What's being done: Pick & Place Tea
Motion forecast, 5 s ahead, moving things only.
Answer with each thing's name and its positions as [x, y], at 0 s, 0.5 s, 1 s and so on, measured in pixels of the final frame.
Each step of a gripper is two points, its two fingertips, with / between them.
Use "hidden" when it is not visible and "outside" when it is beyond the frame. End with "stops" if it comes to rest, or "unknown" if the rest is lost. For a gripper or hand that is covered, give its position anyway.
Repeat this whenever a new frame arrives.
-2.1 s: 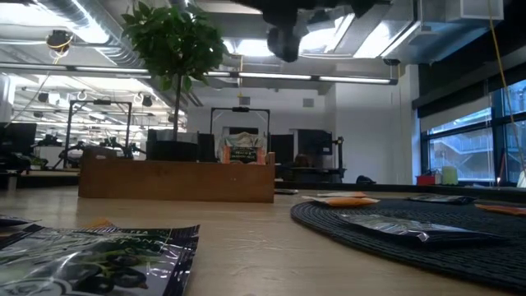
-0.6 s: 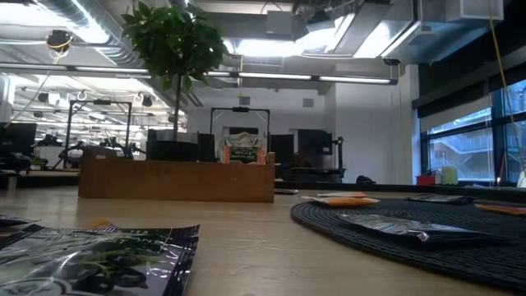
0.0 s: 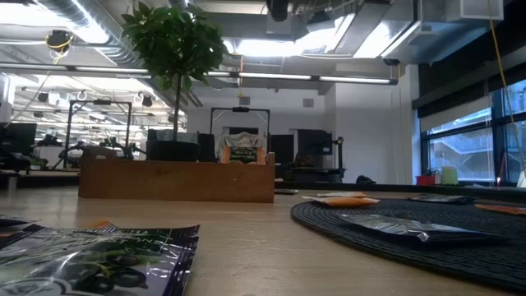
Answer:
orange peach tea packet: hidden hidden hidden hidden hidden hidden hidden hidden hidden [242, 135] [242, 150]
robot's right gripper: outside outside outside outside outside outside outside outside [247, 62]/[247, 63] [247, 126]/[247, 126] [247, 138]/[247, 139]

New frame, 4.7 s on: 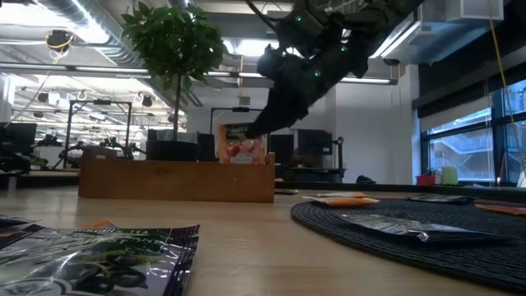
orange peach tea packet: [242, 148] [243, 151] [244, 163] [244, 163] [244, 163] [244, 163] [243, 163] [238, 147] [238, 134] [243, 152] [245, 167]
robot's right gripper: [246, 135]/[246, 135] [247, 139]/[247, 139] [247, 139]/[249, 141] [243, 94]/[244, 97] [242, 129]/[241, 131] [244, 137]/[243, 137] [241, 138]/[241, 138] [236, 112]/[236, 112] [254, 118]/[254, 118] [256, 122]/[256, 123] [256, 123]/[258, 127]

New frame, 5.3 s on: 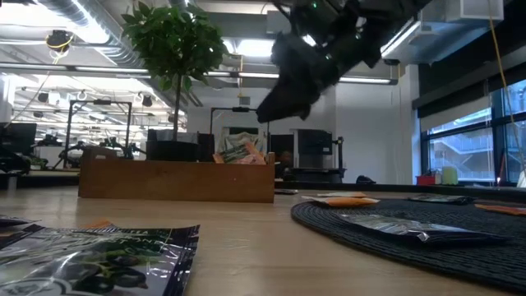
orange peach tea packet: [245, 167] [245, 167] [245, 167] [245, 169] [245, 169] [245, 167] [244, 169] [236, 161] [223, 141] [226, 151] [229, 163]
wooden tea box: [177, 179] [177, 179] [177, 179] [177, 179] [177, 179] [177, 179] [176, 179] [172, 179] [163, 179] stops
robot's left gripper: outside outside outside outside outside [131, 3]/outside [131, 3]/outside [130, 4]/outside stops
robot's right gripper: [256, 113]/[258, 121] [263, 119]/[266, 129] [251, 116]/[254, 125] [242, 139]/[246, 146] [245, 141]/[246, 143] [240, 140]/[241, 142] [241, 144]/[243, 149] [235, 131]/[235, 132] [229, 120]/[229, 120] [237, 137]/[237, 137] [238, 140]/[238, 140]

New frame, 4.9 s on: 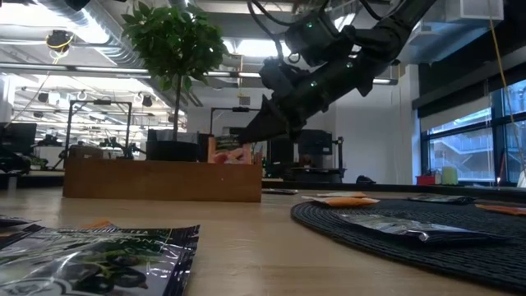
orange peach tea packet: [229, 160] [228, 175] [228, 175] [228, 175] [228, 175] [228, 175] [228, 175] [228, 175] hidden hidden hidden
purple blackcurrant tea packet: [86, 265] [86, 265] [86, 265] [86, 265] [86, 265] [88, 264] [90, 264] [98, 261] [114, 254] [129, 248] [145, 216]
red and orange tea packet: [29, 243] [29, 243] [29, 243] [29, 243] [29, 243] [29, 243] [31, 242] [33, 243] [38, 246] [43, 248] [45, 249]
robot's left gripper: [129, 7]/outside [130, 7]/outside [129, 2]/outside [130, 7]/outside [127, 55]/[114, 40] outside outside outside outside [110, 285]/[110, 285] [113, 284]/[113, 284]
robot's right gripper: [238, 140]/[238, 140] [236, 137]/[239, 141] [207, 39]/[208, 55] [227, 52]/[221, 69] [237, 63]/[231, 84] [205, 34]/[207, 81] [201, 71]/[216, 126] [200, 48]/[223, 144] [201, 191]/[234, 250] [201, 201]/[221, 236] [205, 216]/[206, 218]

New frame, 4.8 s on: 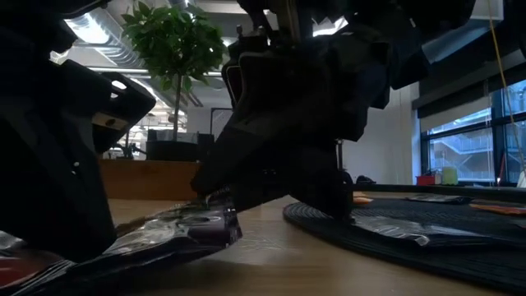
purple blackcurrant tea packet: [138, 244] [154, 175] [170, 105] [178, 115] [178, 150] [177, 167] stops
red and orange tea packet: [46, 250] [45, 247] [43, 244] [43, 243] [43, 243] [43, 243] [43, 243] [43, 243] [46, 241] [61, 236] [95, 232]
shiny dark tea packet: [422, 233] [417, 231] [412, 229] stops
robot's left gripper: [112, 285]/[112, 285] [117, 155]/[117, 155] outside outside outside outside outside [30, 95]/[26, 93] outside outside [16, 281]/[10, 283]
robot's right gripper: [202, 209]/[213, 227] [207, 181]/[207, 182] [198, 35]/[198, 35] [195, 108]/[195, 108] [192, 131]/[192, 132] [191, 132]/[195, 135] [182, 73]/[181, 85] [173, 68]/[179, 90] [173, 87]/[185, 111] [170, 80]/[195, 130] [175, 173]/[206, 217]

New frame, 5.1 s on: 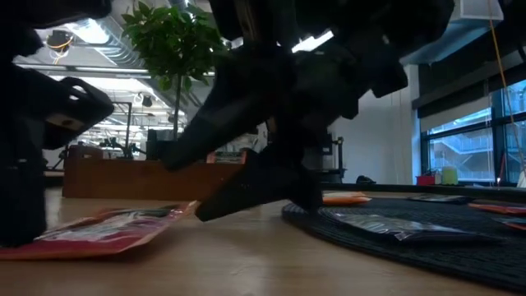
red and orange tea packet: [103, 231] [138, 222] [161, 186] [209, 142] [228, 152] [229, 171] stops
dark purple tea packet: hidden [4, 222] [4, 222] [4, 222] [4, 222] [4, 222] [4, 222] [1, 215] [27, 223] [62, 227] [97, 227]
shiny dark tea packet: [408, 229] [408, 229] [386, 224] [376, 220] stops
robot's left gripper: [35, 276]/[32, 277] [99, 257]/[96, 258] [72, 242]/[69, 243] [119, 10]/[118, 9] [141, 25]/[141, 25] [143, 27]/[143, 26] [7, 56]/[5, 54] outside outside [108, 218]/[108, 217] [69, 212]/[69, 212]
robot's right gripper: [169, 175]/[200, 222] [178, 190]/[197, 220] [195, 192]/[196, 193] [227, 105]/[228, 106] [238, 135]/[238, 135] [238, 144]/[239, 146] [226, 111]/[231, 123] [191, 32]/[197, 58] [181, 91]/[197, 123] [183, 155]/[207, 189] [183, 168]/[207, 201]

